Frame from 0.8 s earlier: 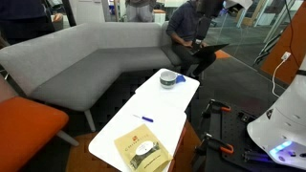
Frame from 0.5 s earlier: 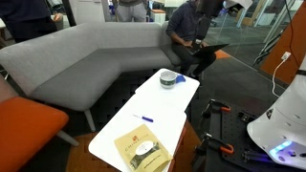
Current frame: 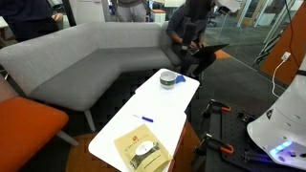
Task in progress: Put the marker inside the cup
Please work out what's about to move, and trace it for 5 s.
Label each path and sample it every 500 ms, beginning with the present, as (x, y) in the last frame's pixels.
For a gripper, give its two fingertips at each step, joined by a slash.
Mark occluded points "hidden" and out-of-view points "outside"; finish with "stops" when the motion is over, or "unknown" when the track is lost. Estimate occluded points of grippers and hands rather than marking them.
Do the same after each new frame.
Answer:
white marker with blue cap: (143, 118) (143, 118) (143, 118) (143, 118) (144, 118) (144, 117) (141, 111) (141, 98) (151, 81) (158, 70) (167, 66)
gripper: (184, 48)/(182, 55) (159, 70)/(154, 82) (146, 87)/(139, 98) (139, 97)/(132, 108) (138, 105)/(132, 114) (138, 112)/(135, 116) (136, 111)/(135, 112) (136, 90)/(134, 91) (149, 76)/(147, 76) (158, 63)/(156, 63) (169, 60)/(167, 60)

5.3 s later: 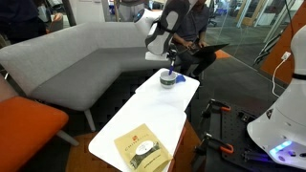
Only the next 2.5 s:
white marker with blue cap: (172, 66) (173, 65) (169, 62) (166, 68) (166, 74) (166, 77)
gripper: (174, 60)/(173, 60) (174, 58)/(173, 58) (170, 55)/(169, 56) (166, 63)/(165, 63) (166, 67)/(165, 67) (165, 70)/(160, 71)

